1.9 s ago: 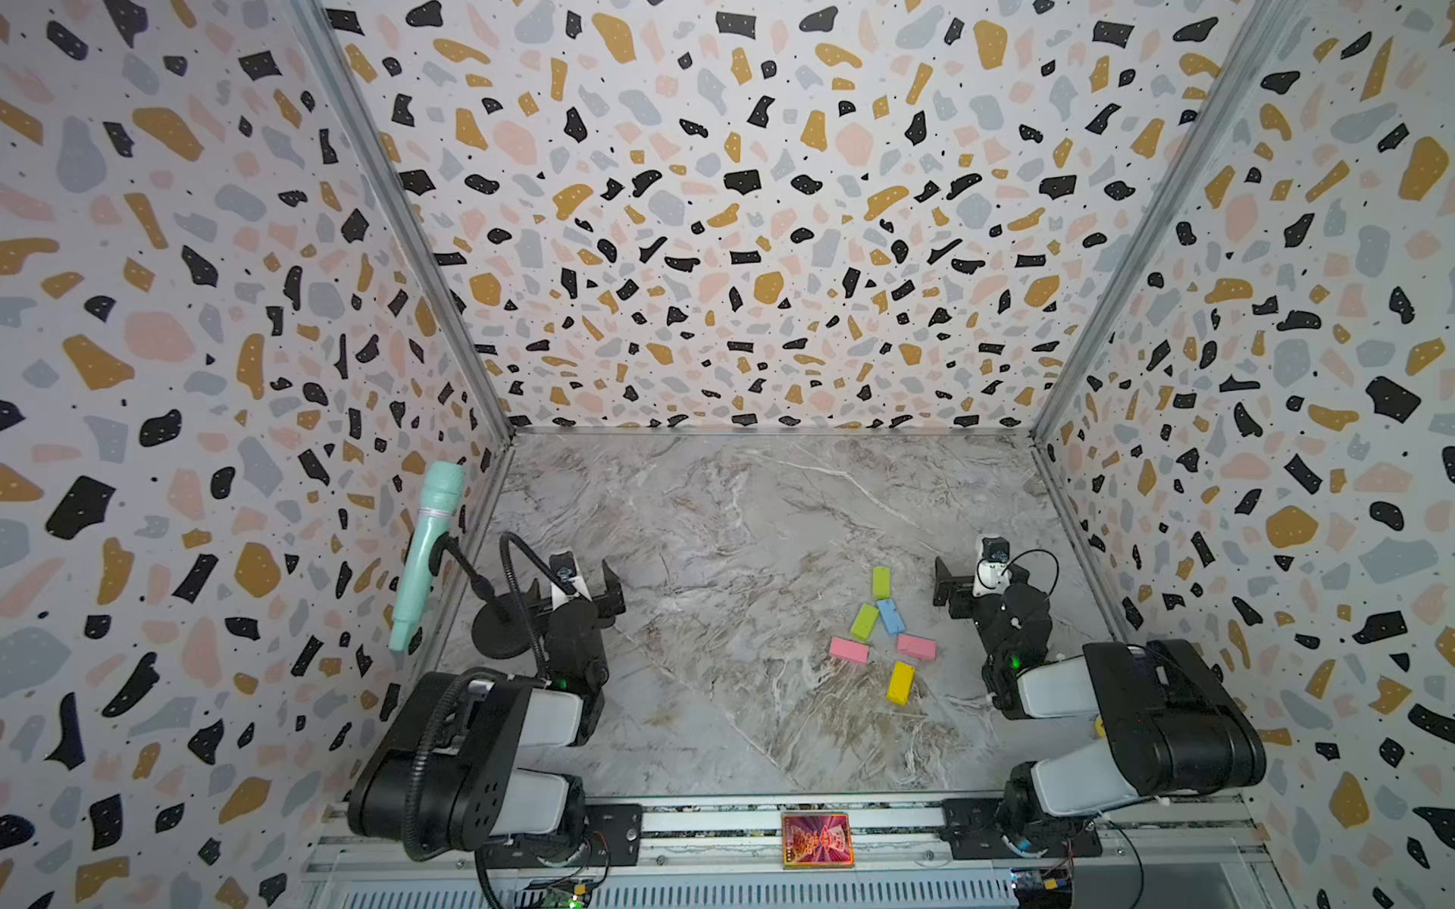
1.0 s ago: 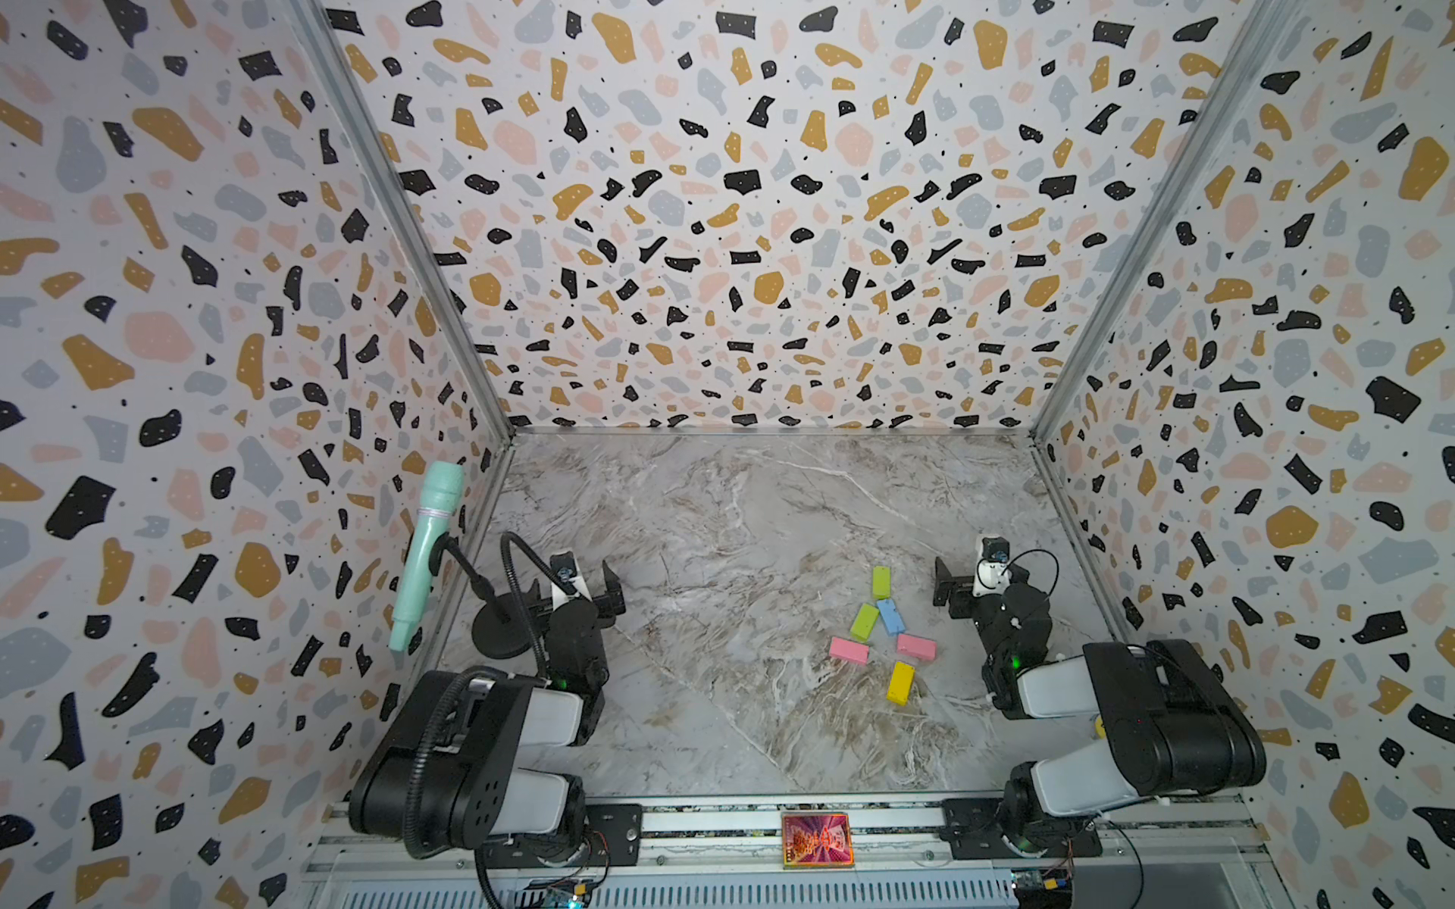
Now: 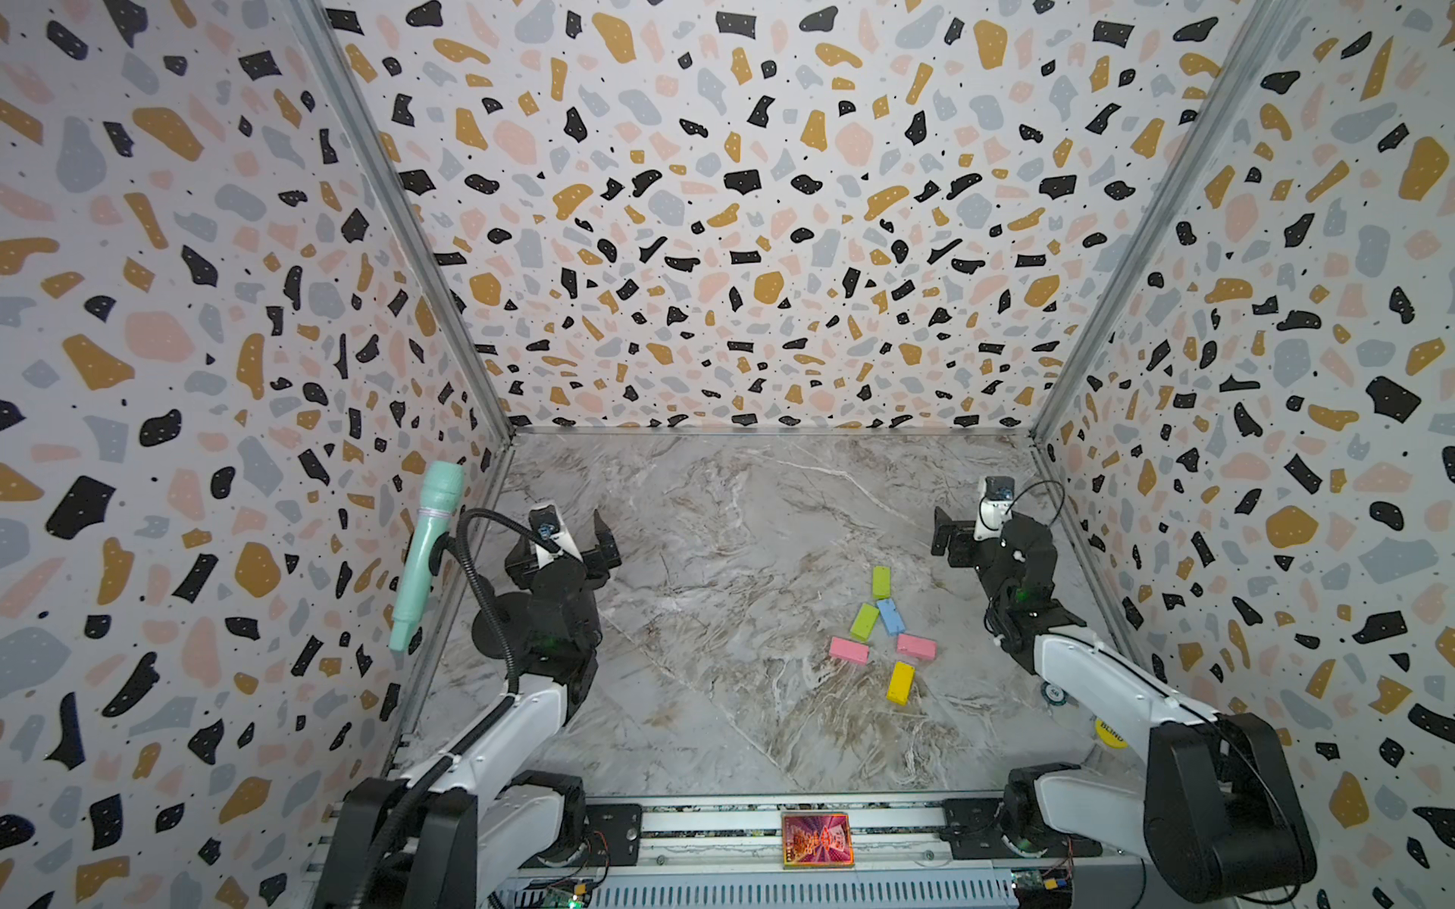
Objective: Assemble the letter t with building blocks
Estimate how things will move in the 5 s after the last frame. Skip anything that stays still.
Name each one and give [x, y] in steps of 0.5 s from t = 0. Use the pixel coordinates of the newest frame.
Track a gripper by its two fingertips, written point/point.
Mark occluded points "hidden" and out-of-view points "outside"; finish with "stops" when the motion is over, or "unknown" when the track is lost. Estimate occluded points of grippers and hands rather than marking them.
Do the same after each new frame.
lime green block: [880, 582] [880, 582] [880, 582] [880, 582] [880, 582] hidden hidden hidden [771, 559] hidden hidden
left gripper: [525, 532]/[596, 509] [555, 514]/[636, 507] [568, 535]/[645, 535] [578, 540]/[651, 542] [586, 544]/[659, 549] [589, 547]/[662, 554] [583, 550]/[655, 557] [576, 554]/[645, 559] stops
right gripper: [937, 507]/[1003, 511] [887, 532]/[948, 534] [879, 572]/[927, 572] [872, 578]/[910, 578] [868, 583]/[898, 583] [853, 577]/[880, 577] [803, 554]/[830, 554] [759, 552]/[786, 552] [753, 564]/[782, 564] stops

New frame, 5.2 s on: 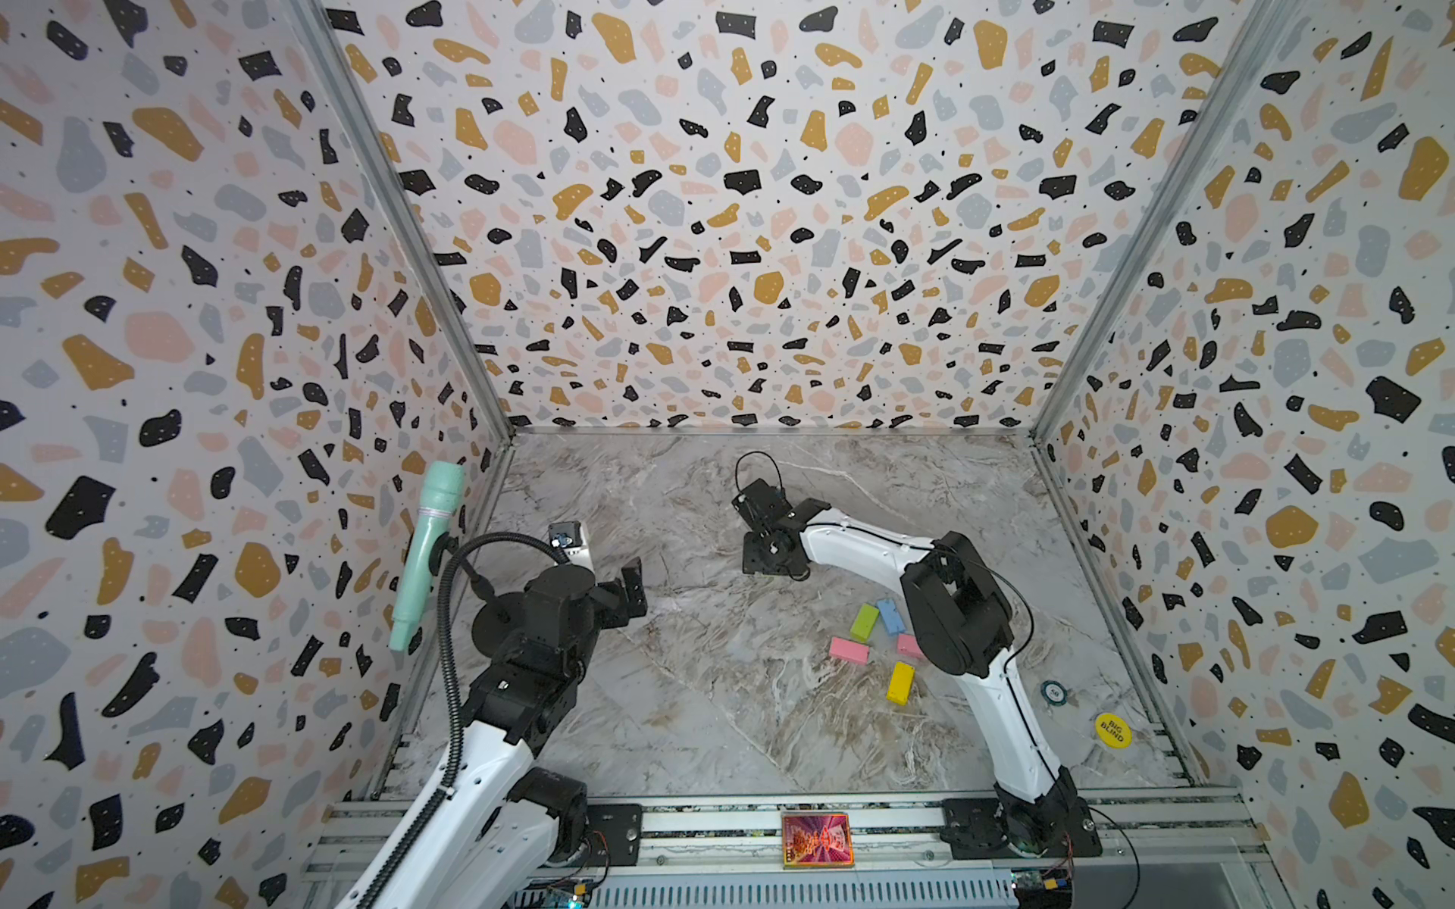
lime green block: [864, 620] [864, 620] [864, 620] [864, 620] [864, 623] [864, 623] [864, 623] hidden hidden hidden [746, 554]
right gripper: [746, 568]/[789, 568] [753, 536]/[798, 536] [838, 581]/[883, 579] [854, 624]/[893, 624] [848, 627]/[885, 627] [848, 624]/[880, 623] [848, 624]/[878, 620] [836, 619]/[861, 610] [803, 596]/[821, 582] [762, 565]/[773, 548] [748, 567]/[751, 547]

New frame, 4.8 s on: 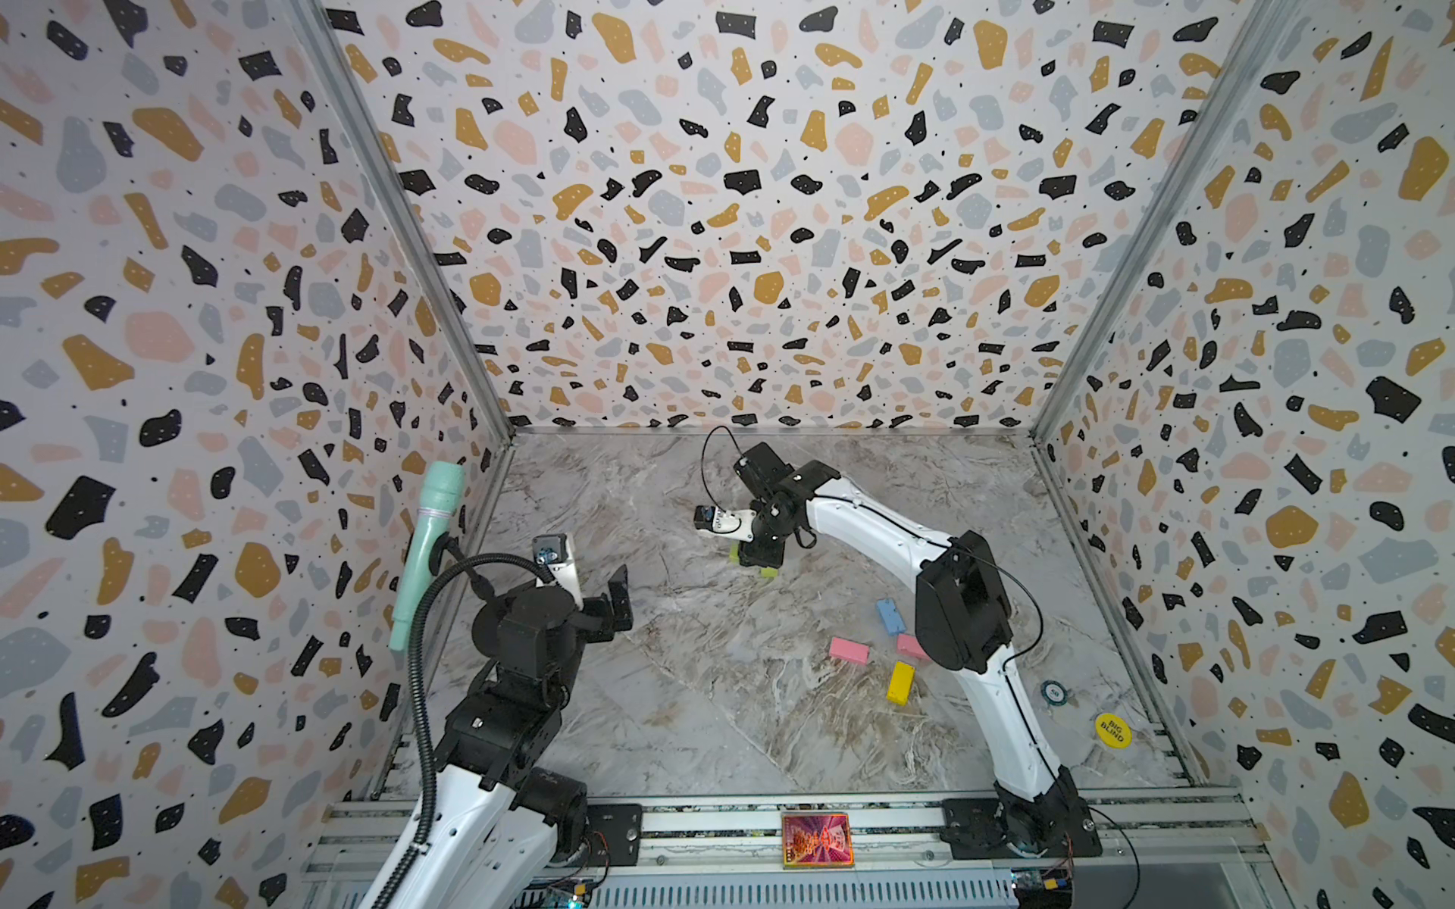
right gripper: [750, 564]/[755, 543] [743, 574]/[744, 553] [740, 579]/[740, 559] [742, 577]/[742, 558] [743, 575]/[743, 557] [743, 575]/[743, 557] [745, 575]/[745, 557] [746, 575]/[746, 557] [745, 576]/[745, 553] [737, 552]/[741, 524] [756, 544]/[769, 513]

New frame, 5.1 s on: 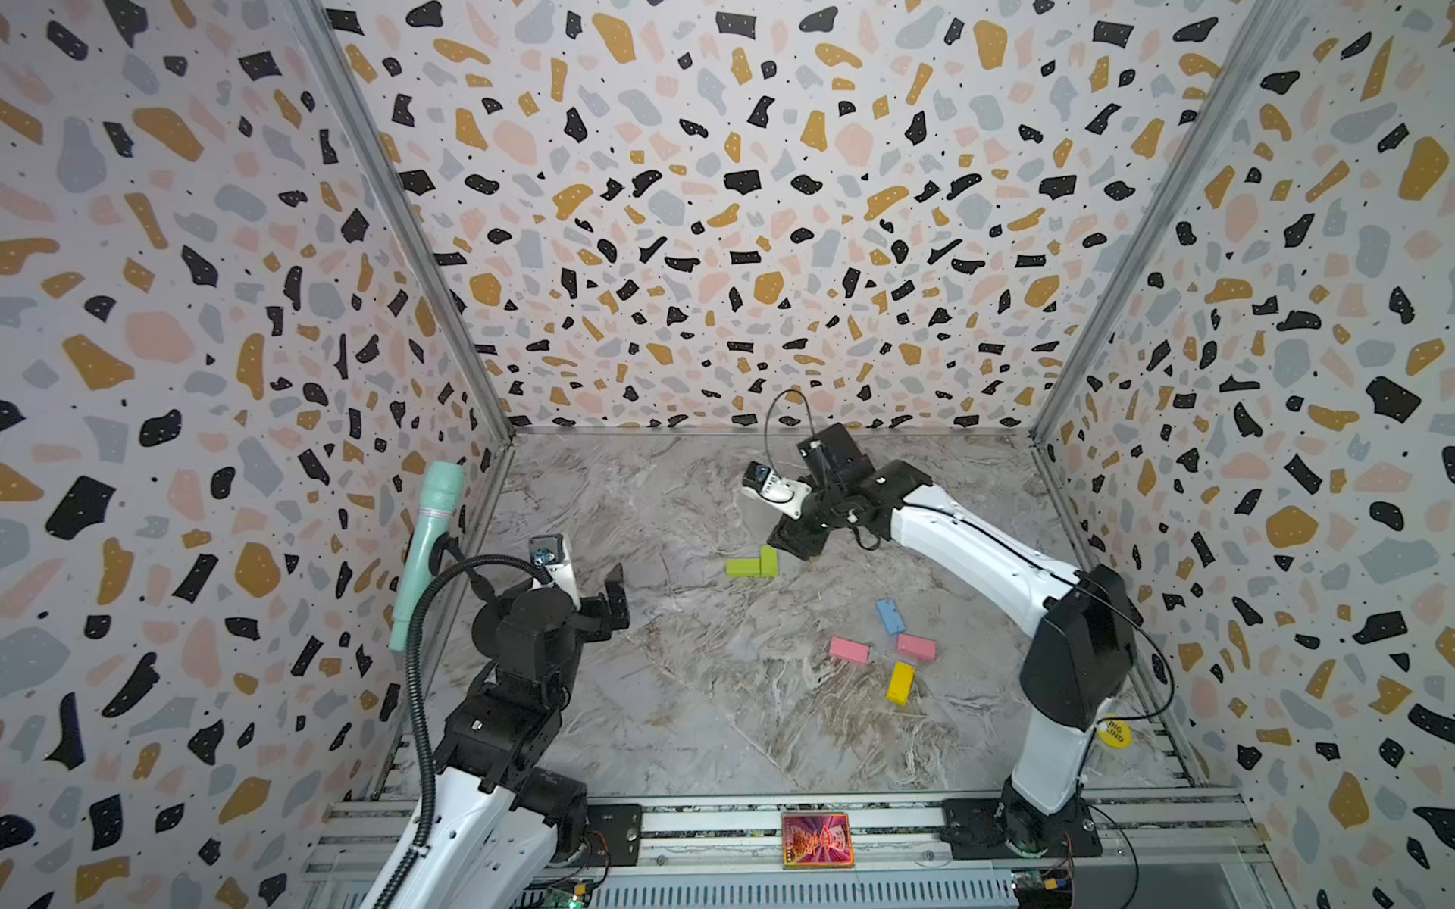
light blue block: [889, 616] [889, 616] [889, 616] hidden hidden hidden [852, 570] [827, 561] [810, 568] [800, 568] [795, 568]
right gripper: [775, 550]/[793, 520] [878, 595]/[907, 575] [887, 625]/[912, 607] [883, 623]/[904, 609] [877, 616]/[897, 601] [865, 598]/[883, 582] [851, 585]/[861, 563] [831, 573]/[833, 550] [815, 579]/[815, 556] [804, 578]/[804, 557] [800, 577]/[800, 557]

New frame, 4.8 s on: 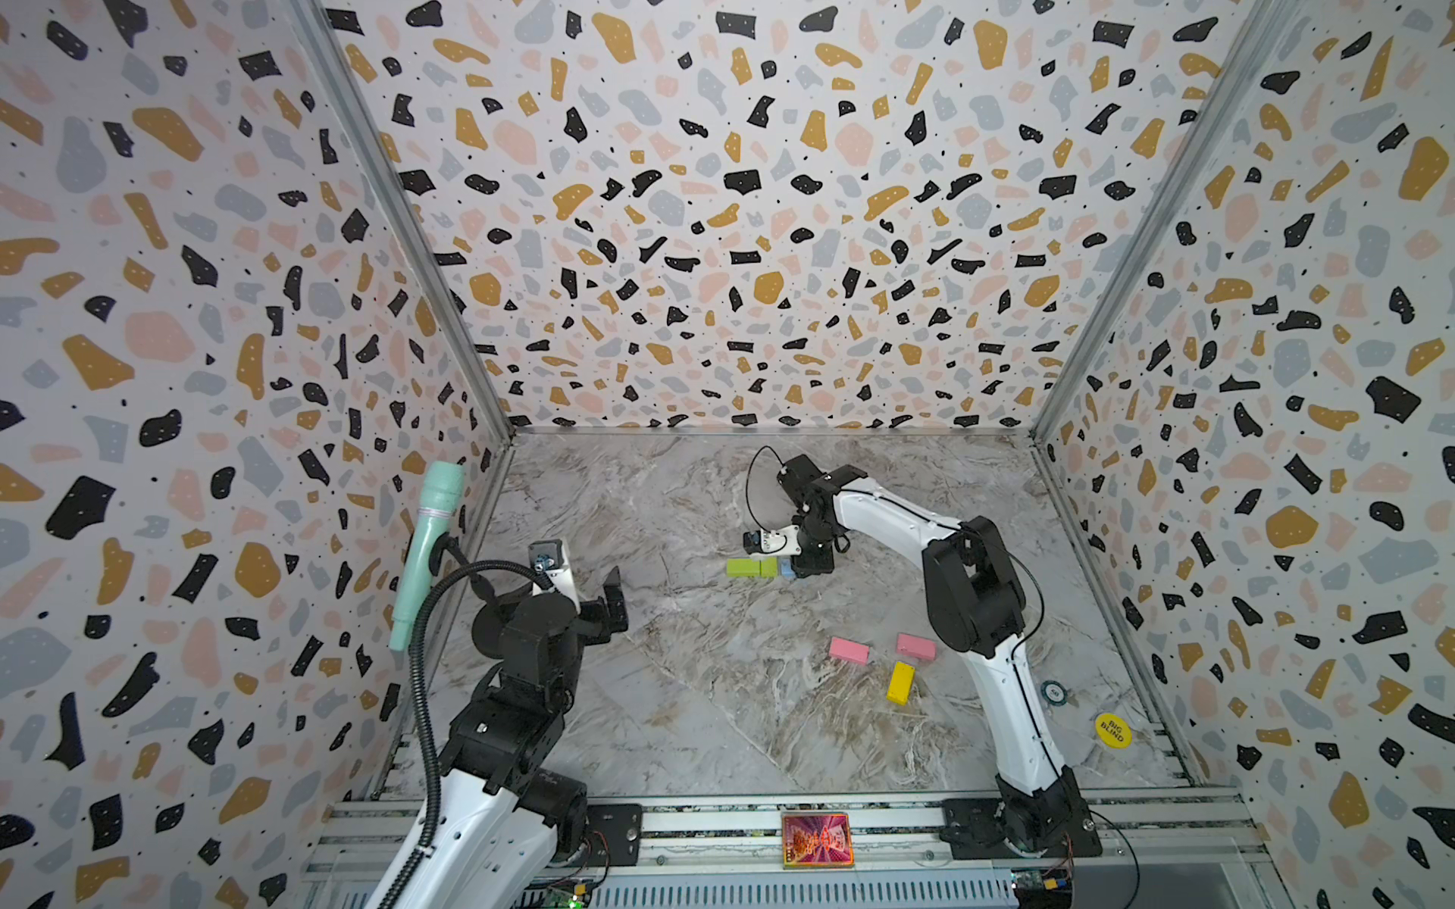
right gripper: [800, 577]/[800, 557] [799, 577]/[799, 557] [798, 577]/[798, 557] [798, 577]/[798, 557] [798, 577]/[798, 557] [798, 577]/[798, 557] [796, 580]/[796, 554] [796, 582]/[796, 552] [798, 563]/[798, 533] [821, 557]/[830, 528] [829, 595]/[841, 566]

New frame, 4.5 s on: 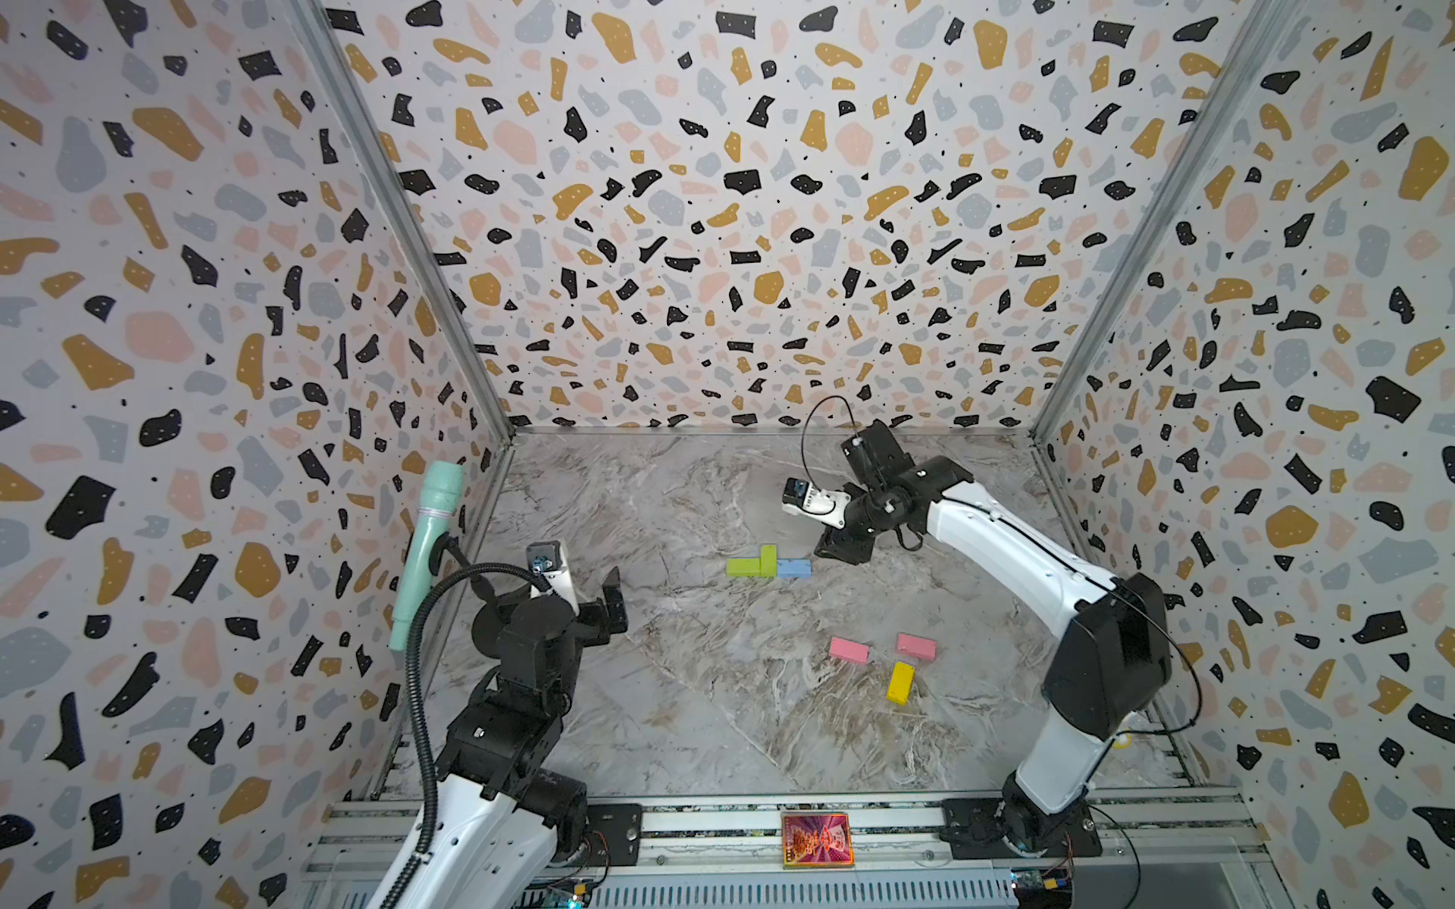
pink block: [850, 650] hidden hidden hidden hidden hidden [841, 652] hidden hidden [782, 611] [772, 610]
right gripper: [823, 557]/[832, 527] [829, 598]/[842, 569] [835, 639]/[851, 611] [840, 663]/[856, 637] [841, 661]/[855, 639] [838, 662]/[853, 640] [831, 654]/[851, 637] [828, 632]/[852, 621] [794, 622]/[821, 616] [764, 616]/[793, 613] [755, 612]/[785, 610]

